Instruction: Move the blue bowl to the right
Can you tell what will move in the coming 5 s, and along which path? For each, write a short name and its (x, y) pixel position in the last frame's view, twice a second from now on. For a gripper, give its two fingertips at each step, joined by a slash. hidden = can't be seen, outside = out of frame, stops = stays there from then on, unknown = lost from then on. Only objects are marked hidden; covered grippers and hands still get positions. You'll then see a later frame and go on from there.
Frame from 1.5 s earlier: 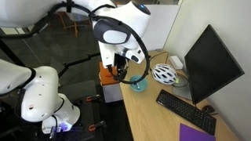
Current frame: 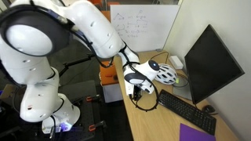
blue bowl: hidden (138, 83) (138, 83) (138, 82) (139, 86) (144, 99) (144, 106) (141, 107) (139, 107) stops
gripper: (134, 99)/(131, 88) (137, 96)/(135, 87) (138, 93)/(137, 87) (138, 90)/(138, 89) (140, 90)/(140, 89) (144, 108)/(144, 108) (142, 121)/(142, 120) (138, 120)/(138, 119) (137, 121)/(137, 120) (137, 122)/(138, 121) (141, 125)/(142, 116)

